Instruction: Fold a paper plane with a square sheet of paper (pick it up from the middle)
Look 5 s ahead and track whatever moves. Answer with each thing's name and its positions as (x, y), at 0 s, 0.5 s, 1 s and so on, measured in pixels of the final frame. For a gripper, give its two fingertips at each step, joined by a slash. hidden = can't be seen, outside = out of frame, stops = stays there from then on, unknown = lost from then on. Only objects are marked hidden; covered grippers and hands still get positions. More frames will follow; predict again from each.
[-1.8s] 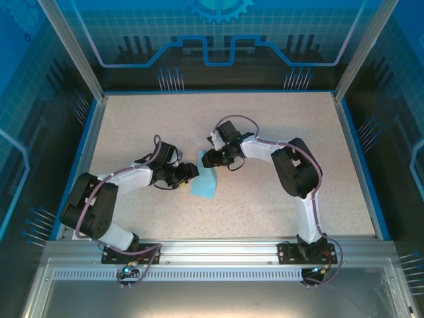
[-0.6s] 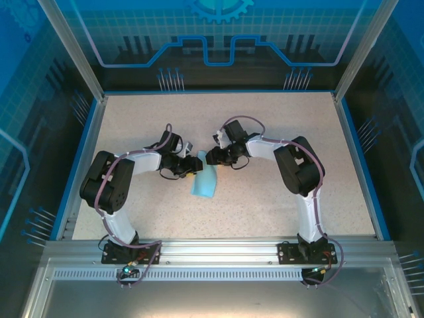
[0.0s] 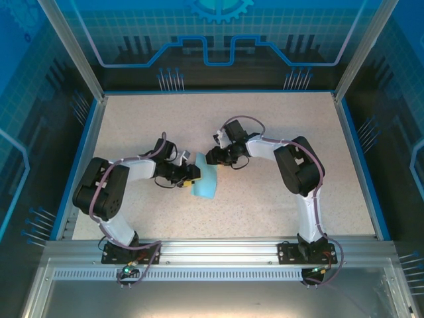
robot's right gripper: (207, 163)/(214, 164) (207, 163)/(214, 164) (207, 163)/(214, 164) (211, 163)/(217, 164) (207, 178)/(212, 177) (208, 179)/(212, 179) (207, 178)/(211, 179) (210, 176)/(215, 178) (210, 173)/(216, 174) (208, 178)/(212, 178) (211, 177)/(211, 177)

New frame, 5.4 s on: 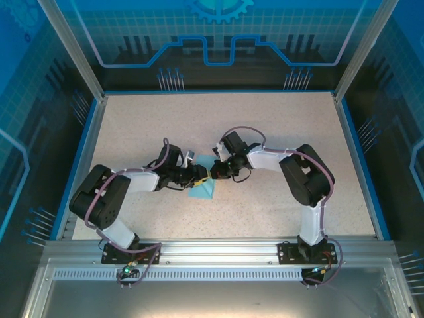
robot's left gripper: (206, 179)/(209, 176) (207, 180)/(210, 177) (207, 182)/(210, 179) (205, 183)/(209, 181) (205, 184)/(208, 182) (205, 185)/(208, 183) (205, 185)/(207, 184) stops
robot's right gripper: (212, 177)/(212, 177) (214, 178)/(214, 178) (213, 177)/(213, 177) (213, 177)/(213, 177) (213, 177)/(213, 177) (213, 177)/(213, 177) (218, 175)/(222, 175) (210, 191)/(211, 191) (210, 194)/(211, 194) stops

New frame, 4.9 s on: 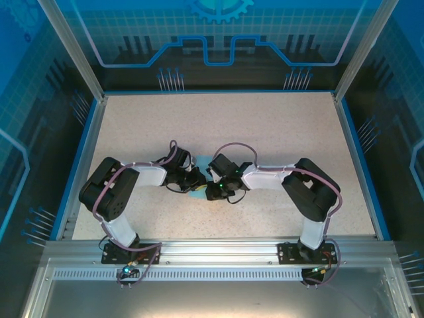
robot's left gripper: (205, 185)/(206, 185) (205, 185)/(206, 184) (198, 179)/(199, 178) (188, 168)/(190, 167) (196, 175)/(198, 174) (201, 181)/(202, 181) stops
robot's right gripper: (209, 197)/(210, 197) (210, 198)/(211, 198) (210, 198)/(211, 198) (210, 198)/(211, 198) (206, 193)/(209, 193) (204, 185)/(206, 185) (204, 189)/(205, 189) (206, 191)/(208, 191) (216, 199)/(217, 198) (204, 183)/(205, 183) (208, 191)/(208, 191)

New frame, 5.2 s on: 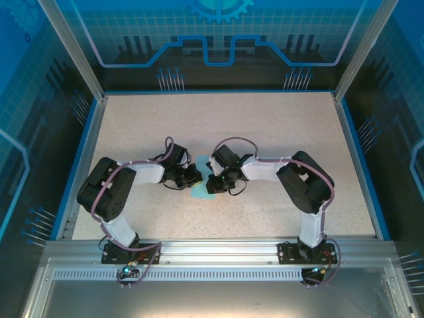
light blue folded paper: (205, 177) (205, 177) (205, 176) (205, 176) (205, 176) (205, 175) (202, 172) (198, 168) (182, 165) (180, 167) (189, 170)
robot's left gripper: (200, 182)/(201, 181) (200, 181)/(201, 181) (201, 181)/(202, 181) (198, 180)/(203, 177) (195, 182)/(204, 176) (197, 181)/(205, 175) (200, 177)/(204, 174) (201, 174)/(201, 174) (181, 156)/(181, 156) (188, 165)/(188, 165) (199, 173)/(202, 174)
robot's right gripper: (209, 193)/(209, 193) (217, 197)/(218, 197) (209, 176)/(211, 176) (213, 177)/(215, 177) (213, 177)/(215, 177) (213, 177)/(215, 177) (213, 177)/(215, 177) (217, 171)/(224, 172) (237, 164)/(254, 166) (247, 166)/(267, 171) (262, 170)/(282, 179)

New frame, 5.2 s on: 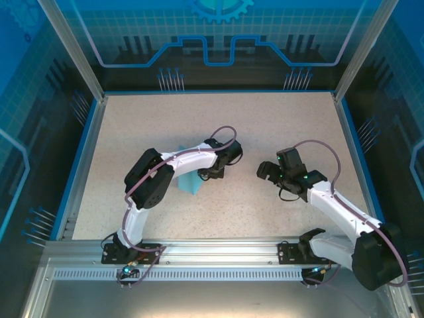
light blue folded paper: (192, 171) (198, 172) (203, 172) (203, 172) (203, 172) (206, 174) (209, 177) stops
robot's left gripper: (203, 173)/(208, 173) (207, 164)/(222, 165) (190, 167)/(204, 166) (185, 172)/(195, 168) (184, 172)/(195, 168) (191, 174)/(199, 170) (200, 172)/(205, 169) (201, 177)/(204, 175) stops
robot's right gripper: (262, 171)/(282, 180) (254, 173)/(273, 179) (214, 177)/(230, 179) (206, 182)/(220, 185) (205, 184)/(214, 187) (216, 188)/(216, 188) (220, 193)/(220, 193) (222, 192)/(225, 193) (218, 187)/(219, 188) (209, 181)/(209, 181) (205, 181)/(205, 181)

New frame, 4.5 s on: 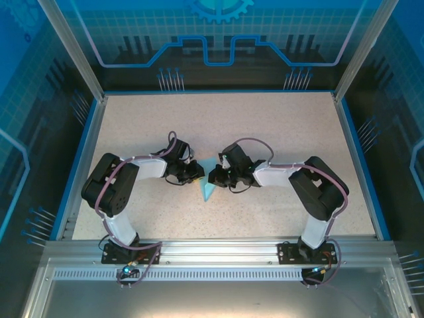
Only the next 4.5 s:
robot's left gripper: (201, 178)/(203, 176) (201, 178)/(203, 176) (199, 175)/(203, 172) (197, 175)/(198, 175) (197, 175)/(198, 175) (197, 175)/(198, 175) (197, 175)/(198, 175) (197, 175)/(198, 175) (196, 175)/(197, 175) (191, 170)/(192, 169)

